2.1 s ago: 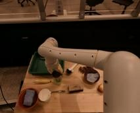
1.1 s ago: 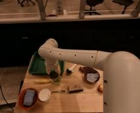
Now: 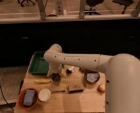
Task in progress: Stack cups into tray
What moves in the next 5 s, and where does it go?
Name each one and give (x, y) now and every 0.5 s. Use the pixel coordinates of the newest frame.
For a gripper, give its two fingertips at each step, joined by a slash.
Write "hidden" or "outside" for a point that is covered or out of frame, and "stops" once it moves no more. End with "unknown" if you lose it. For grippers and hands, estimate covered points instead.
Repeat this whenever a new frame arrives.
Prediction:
dark translucent cup: (56, 78) (56, 79) (56, 79) (56, 79) (57, 79) (57, 79) (57, 80) (56, 79) (55, 79) (54, 78) (50, 80)
green translucent cup: (56, 80) (56, 80) (56, 80) (57, 80) (57, 80) (58, 81) (58, 81) (57, 80) (56, 80) (54, 79) (51, 81)
robot's right gripper: (64, 78)/(49, 78) (66, 80)/(51, 79) (66, 80)/(51, 79) (63, 81)/(52, 81) (58, 82)/(56, 82) (58, 82)/(57, 82) (58, 81)/(57, 81) (59, 80)/(58, 80) (57, 79)/(56, 79) (54, 80)/(53, 80) (51, 81)/(50, 81)

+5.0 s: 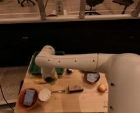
dark translucent cup: (50, 80) (47, 83) (46, 83) (45, 70) (44, 65) (45, 61) (47, 60) (49, 59) (50, 60) (50, 62) (51, 65)
green translucent cup: (51, 81) (48, 84) (47, 84) (46, 72) (46, 66) (46, 63) (48, 62) (51, 61) (51, 62) (51, 63) (51, 66)
robot's right gripper: (51, 81)/(50, 81) (48, 84)/(47, 84) (46, 84)/(45, 84) (45, 72)/(44, 72) (45, 67)/(44, 66) (46, 64)/(45, 63) (48, 62)/(47, 62) (50, 62)/(49, 61) (54, 63)/(46, 61) (56, 65)/(43, 61) (57, 67)/(44, 62)

